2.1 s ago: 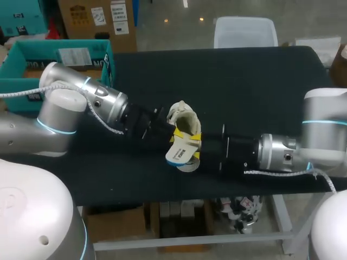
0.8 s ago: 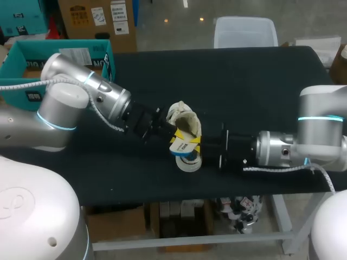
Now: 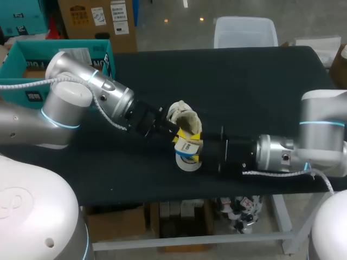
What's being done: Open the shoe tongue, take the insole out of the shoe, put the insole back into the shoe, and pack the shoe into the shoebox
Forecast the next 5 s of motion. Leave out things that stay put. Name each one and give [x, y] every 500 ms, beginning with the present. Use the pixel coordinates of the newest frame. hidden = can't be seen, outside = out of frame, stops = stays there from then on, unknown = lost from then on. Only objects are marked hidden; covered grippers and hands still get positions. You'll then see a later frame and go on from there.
robot's left gripper: [182, 137] [182, 137] [180, 141] [182, 140] [183, 137] [184, 139] [183, 139] [184, 143] stops

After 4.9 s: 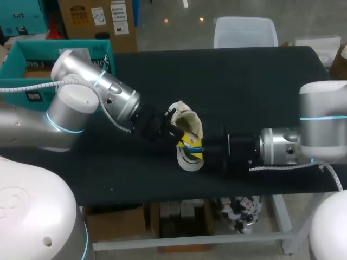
robot's left gripper: [187, 142] [187, 144] [187, 141] [185, 139] [188, 141] [182, 138] [172, 132] [160, 131] [144, 116] [150, 116] [142, 112]

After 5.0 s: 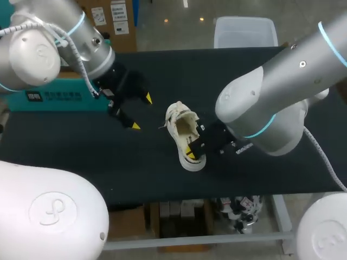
robot's left gripper: [143, 112] [137, 115] [130, 115] [133, 111] [135, 114] [127, 116] [123, 117] [125, 114] [133, 110] [156, 121] [170, 122]
robot's right gripper: [190, 155] [194, 152] [199, 143] [197, 143] [201, 141] [196, 145] [195, 149] [192, 145] [208, 134] [228, 117] [228, 110]

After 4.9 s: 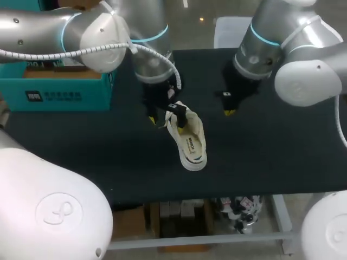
black and white canvas shoe: [187, 135] [187, 135] [186, 136] [185, 136] [182, 137] [169, 133] [159, 109] [134, 95] [113, 85] [78, 75] [63, 66]
white insole with blue underside: [188, 137] [188, 137] [187, 137] [186, 137] [183, 139] [167, 135] [156, 111] [131, 97] [110, 85] [75, 75] [61, 67]
robot's left gripper: [168, 123] [172, 127] [173, 128] [172, 125] [171, 126] [163, 118] [158, 93] [141, 79] [125, 70] [90, 61] [58, 41]

